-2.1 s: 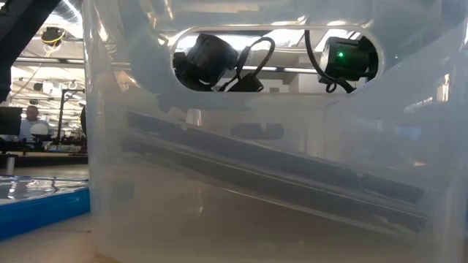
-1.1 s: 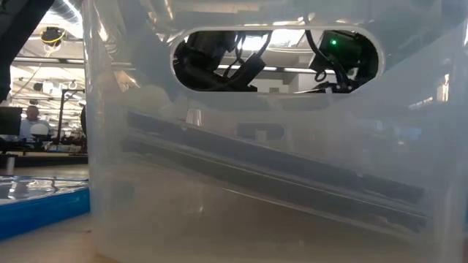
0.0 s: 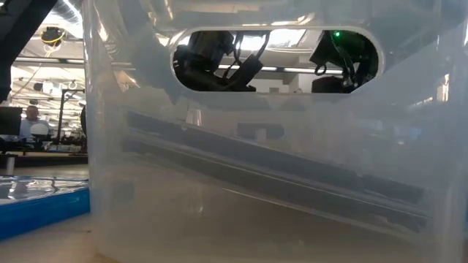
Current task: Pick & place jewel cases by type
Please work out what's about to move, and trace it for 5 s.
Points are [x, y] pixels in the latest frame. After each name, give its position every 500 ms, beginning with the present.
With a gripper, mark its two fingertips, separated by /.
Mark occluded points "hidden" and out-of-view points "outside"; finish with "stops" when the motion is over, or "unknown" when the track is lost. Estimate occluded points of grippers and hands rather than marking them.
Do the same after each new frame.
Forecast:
clear jewel case with black spine: hidden [307, 115] [307, 115] [313, 115] [314, 116] [309, 115] [307, 111] [304, 88] [292, 39] [269, 7] [249, 23]
left gripper: [252, 142]/[271, 131] [252, 140]/[271, 129] [252, 142]/[271, 131] [246, 149]/[264, 138] [239, 153]/[257, 142] [235, 153]/[253, 142] [235, 145]/[257, 134] [235, 115]/[265, 101] [233, 62]/[259, 47] [222, 13]/[232, 7] [200, 10]/[207, 5]
right gripper: [314, 131]/[325, 131] [311, 124]/[322, 124] [307, 123]/[318, 123] [307, 121]/[318, 121] [307, 122]/[318, 122] [307, 123]/[318, 123] [309, 118]/[319, 119] [311, 97]/[319, 100] [310, 76]/[314, 79] stops

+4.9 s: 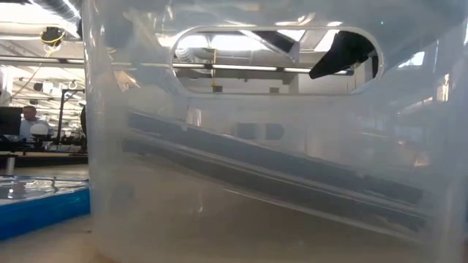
clear jewel case with black spine: [245, 13] [265, 60] [252, 77] [263, 100] [274, 122] [278, 131] [278, 131] [279, 132] [286, 135] stops
blue jewel case: [38, 203] [38, 203] [38, 203] [38, 203] [38, 203] [38, 203] [38, 203] [47, 200] [89, 185] [125, 177] [137, 175]
left gripper: [197, 4]/[205, 0] [208, 37]/[216, 26] [194, 40]/[203, 28] [176, 49]/[193, 24] [157, 58]/[183, 20] [130, 62]/[157, 27] [80, 94]/[103, 76] [18, 176]/[33, 173] [91, 170]/[109, 169] [138, 167]/[156, 167] [143, 161]/[166, 161]
right gripper: [309, 75]/[312, 79] [309, 75]/[313, 79] [314, 80]/[317, 84] [314, 80]/[317, 84] [314, 80]/[317, 84] [314, 83]/[317, 87] [311, 91]/[314, 94] [301, 101]/[305, 104] [297, 107]/[302, 111] [290, 125]/[297, 129] [279, 142]/[289, 145]

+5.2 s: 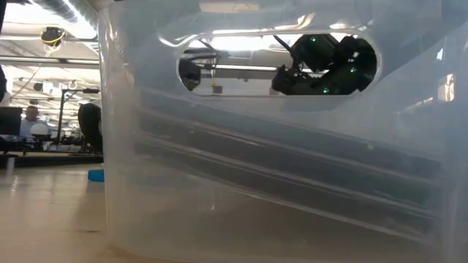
blue jewel case: [137, 175] [137, 175] [137, 175] [137, 175] hidden hidden hidden hidden [223, 121] hidden hidden
left gripper: [139, 157]/[165, 157] [120, 160]/[158, 160] [108, 165]/[151, 165] [104, 169]/[150, 168] [147, 167]/[176, 165] [172, 164]/[194, 161] [172, 161]/[196, 157] [190, 131]/[216, 124] [211, 104]/[241, 97] [195, 137]/[222, 129] [164, 155]/[192, 150]
right gripper: [274, 146]/[285, 150] [268, 156]/[282, 159] [264, 160]/[279, 162] stops

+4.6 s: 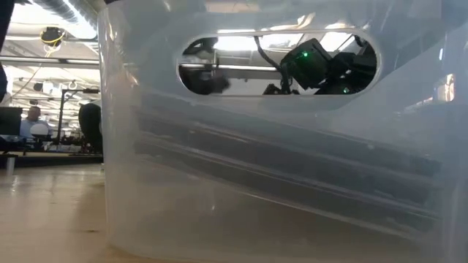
clear jewel case with black spine: [288, 136] [288, 136] [288, 136] [288, 136] [288, 136] [288, 136] [285, 134] [271, 124] stops
translucent plastic bin: [287, 131] [287, 131] [287, 131] [287, 131] [287, 131] [287, 131] [282, 131] [265, 131] stops
left gripper: [190, 146]/[216, 139] [157, 157]/[186, 153] [132, 161]/[165, 161] [135, 164]/[168, 164] [149, 164]/[177, 164] [157, 164]/[183, 164] [157, 164]/[183, 164] [157, 164]/[183, 164] [157, 164]/[183, 164] [156, 159]/[181, 159] [154, 156]/[179, 156]
right gripper: [267, 161]/[282, 162] [267, 161]/[282, 162] [267, 161]/[282, 162] [267, 164]/[282, 166] [258, 167]/[272, 167] [252, 169]/[267, 169] [252, 167]/[266, 167] [249, 157]/[263, 159] [249, 157]/[263, 159] [243, 148]/[258, 152] [240, 148]/[254, 151]

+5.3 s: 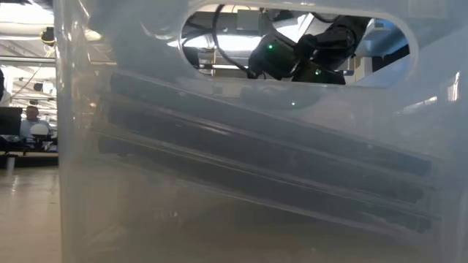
left gripper: [154, 153]/[179, 153] [146, 151]/[171, 151] [140, 150]/[166, 150] [139, 152]/[165, 150] [142, 156]/[167, 150] [148, 157]/[171, 150] [155, 155]/[173, 150] [161, 153]/[175, 150] [171, 118]/[184, 112] [181, 83]/[192, 74] [190, 62]/[211, 41]
right gripper: [238, 150]/[252, 153] [232, 152]/[247, 156] [233, 149]/[247, 153] [231, 152]/[246, 158] [219, 159]/[233, 165] [207, 161]/[222, 167] [205, 161]/[218, 167] [205, 161]/[216, 167] [227, 121]/[237, 126] [250, 82]/[258, 85] [283, 57]/[291, 59]

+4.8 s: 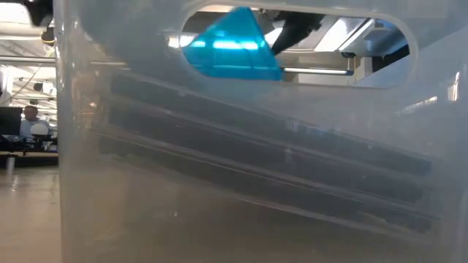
blue jewel case: [234, 57] [248, 29] [255, 10] [254, 7] [253, 3] hidden hidden hidden hidden hidden hidden
left gripper: [186, 62]/[197, 51] [195, 62]/[232, 26] [203, 59]/[250, 10] [207, 52]/[244, 8] [208, 44]/[233, 4] [209, 25]/[227, 0] [210, 23]/[227, 0] [210, 25]/[227, 0] [208, 27]/[229, 0] [206, 33]/[236, 3] [205, 42]/[249, 9]
right gripper: [263, 58]/[271, 60] [313, 55]/[322, 58] [342, 63]/[350, 66] [338, 73]/[343, 77] [321, 32]/[327, 35] outside outside outside outside outside outside

